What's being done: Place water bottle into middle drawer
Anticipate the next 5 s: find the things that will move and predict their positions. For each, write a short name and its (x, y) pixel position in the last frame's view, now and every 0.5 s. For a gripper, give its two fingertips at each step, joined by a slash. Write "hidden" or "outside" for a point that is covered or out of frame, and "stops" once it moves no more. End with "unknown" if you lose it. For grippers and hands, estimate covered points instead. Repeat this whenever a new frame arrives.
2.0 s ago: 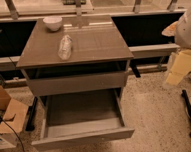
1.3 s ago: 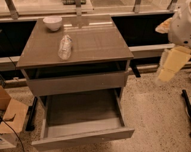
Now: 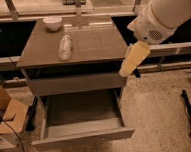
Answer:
clear plastic water bottle: (65, 47) (65, 47) (65, 47) (65, 47) (65, 47) (65, 47) (65, 47) (65, 47) (66, 47) (65, 45) (60, 43)
robot gripper with yellow fingers: (123, 74)/(128, 27) (108, 71)/(116, 29) (91, 65)/(102, 30) (82, 64)/(93, 33) (80, 66)/(92, 36) (72, 66)/(83, 37) (62, 64)/(74, 38) (58, 63)/(69, 38) (54, 61)/(65, 38) (54, 58)/(63, 39) (57, 53)/(63, 41)

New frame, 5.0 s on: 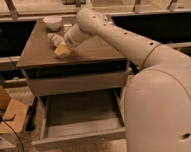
clear plastic water bottle: (60, 43) (60, 41) (61, 42) (71, 52) (84, 69) (85, 81) (85, 94) (83, 98) (83, 105) (84, 111) (84, 116)
robot gripper with yellow fingers: (57, 53)/(63, 41) (60, 51)/(65, 40) (65, 53)/(70, 41) (78, 65)/(82, 49) (93, 83)/(97, 64) (93, 95)/(96, 78) (92, 107)/(96, 92) (90, 109)/(94, 95) (89, 116)/(93, 102) (89, 121)/(92, 110) (87, 125)/(91, 114)

